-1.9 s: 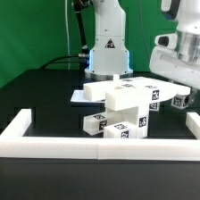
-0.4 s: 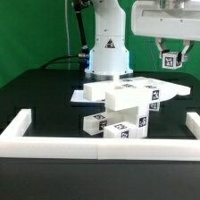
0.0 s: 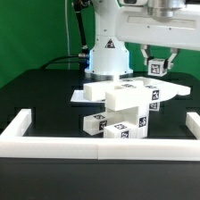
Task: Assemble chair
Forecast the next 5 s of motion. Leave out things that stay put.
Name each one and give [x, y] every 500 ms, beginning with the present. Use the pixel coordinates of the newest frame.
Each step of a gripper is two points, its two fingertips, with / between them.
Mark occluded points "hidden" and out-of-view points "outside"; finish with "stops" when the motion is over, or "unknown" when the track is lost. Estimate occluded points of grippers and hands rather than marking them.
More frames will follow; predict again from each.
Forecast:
white cube nut with markers: [157, 67] [148, 68] [142, 66] [140, 68] [139, 70] [139, 72] [139, 74] [139, 76] stops
gripper: [152, 65]/[165, 67] [144, 66]/[157, 68] [135, 64]/[149, 66] [133, 63]/[148, 65] [132, 67]/[147, 70] [134, 71]/[149, 74] [134, 72]/[149, 75] [133, 74]/[148, 76] stops

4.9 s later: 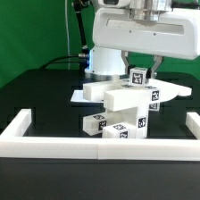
gripper: [133, 74]/[148, 77] [135, 74]/[147, 77] [138, 74]/[147, 77] [142, 74]/[147, 77] [140, 72]/[150, 79] [133, 72]/[157, 79] [128, 73]/[160, 78] [124, 74]/[157, 77] [124, 75]/[153, 76] [131, 74]/[146, 75] [131, 74]/[146, 75]

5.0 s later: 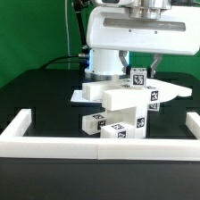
gripper: [131, 74]/[146, 75] [132, 74]/[146, 76] [134, 74]/[145, 77] [138, 74]/[144, 77] [139, 73]/[146, 78] [134, 72]/[156, 79] [128, 74]/[159, 78] [124, 74]/[158, 77] [128, 75]/[150, 77] [132, 75]/[147, 76] [133, 75]/[147, 77]

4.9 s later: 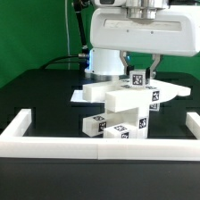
white cube nut with markers: [139, 79] [141, 79] [142, 79] [144, 79] stops
gripper: [132, 75]/[147, 77] [135, 75]/[146, 77] [137, 75]/[145, 77] [141, 75]/[145, 78] [146, 75]/[145, 78] [144, 73]/[149, 79] [137, 74]/[161, 79] [130, 75]/[163, 79] [131, 75]/[159, 78] [138, 76]/[152, 77] [139, 76]/[152, 78]

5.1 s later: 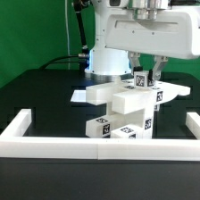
gripper: [140, 76]/[151, 78] [143, 76]/[151, 78] [148, 76]/[151, 79] [146, 75]/[154, 81] [139, 75]/[163, 81] [134, 76]/[167, 80] [134, 76]/[163, 79] [141, 77]/[156, 78] [142, 77]/[156, 78] [143, 76]/[155, 79] [147, 76]/[155, 79]

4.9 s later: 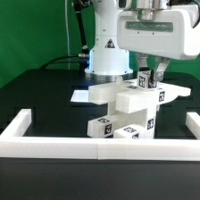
gripper: [146, 76]/[155, 79] [148, 76]/[156, 80] [145, 75]/[166, 81] [139, 75]/[169, 80] [133, 76]/[167, 80] [135, 77]/[158, 79] [139, 77]/[154, 79] [140, 77]/[154, 79] [142, 77]/[153, 80] [146, 77]/[153, 80] [150, 78]/[153, 80]

